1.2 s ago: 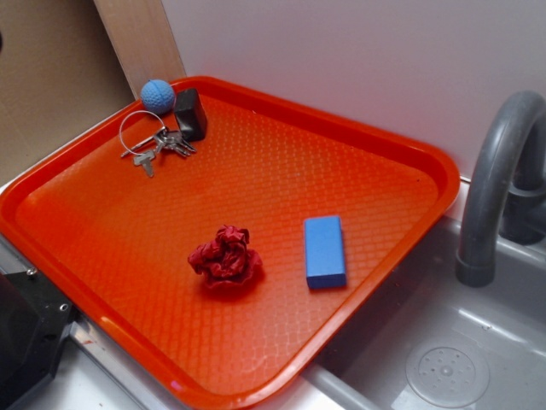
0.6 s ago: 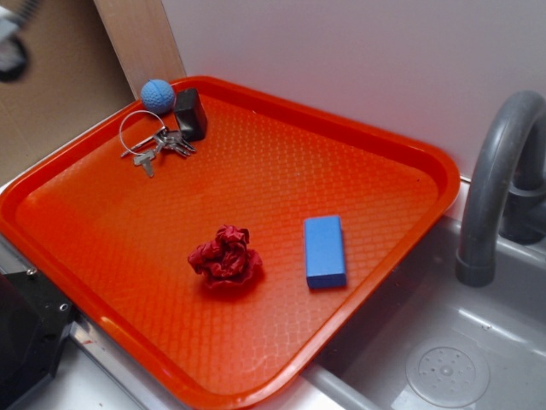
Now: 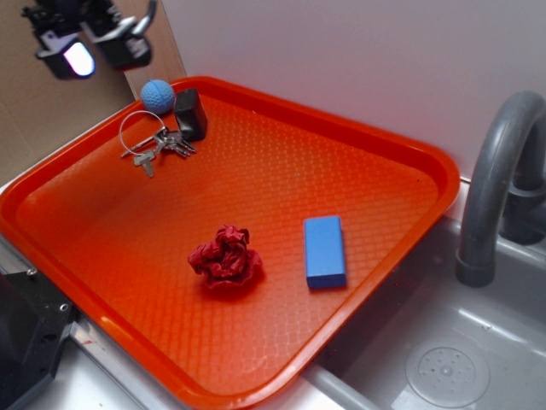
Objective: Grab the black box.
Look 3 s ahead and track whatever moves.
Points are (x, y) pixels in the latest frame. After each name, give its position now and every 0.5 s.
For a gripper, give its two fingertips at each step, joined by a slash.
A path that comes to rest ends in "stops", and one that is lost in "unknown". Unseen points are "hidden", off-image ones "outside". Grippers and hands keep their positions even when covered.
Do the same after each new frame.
black box: (191, 114) (191, 114) (195, 115) (203, 117) (190, 102) (146, 65) (102, 27)
robot's right gripper: (88, 77)/(133, 69) (116, 95)/(166, 83) (150, 110)/(199, 100) (179, 124)/(228, 115) (200, 123)/(240, 123) (180, 114)/(220, 114) (97, 33)/(140, 32)

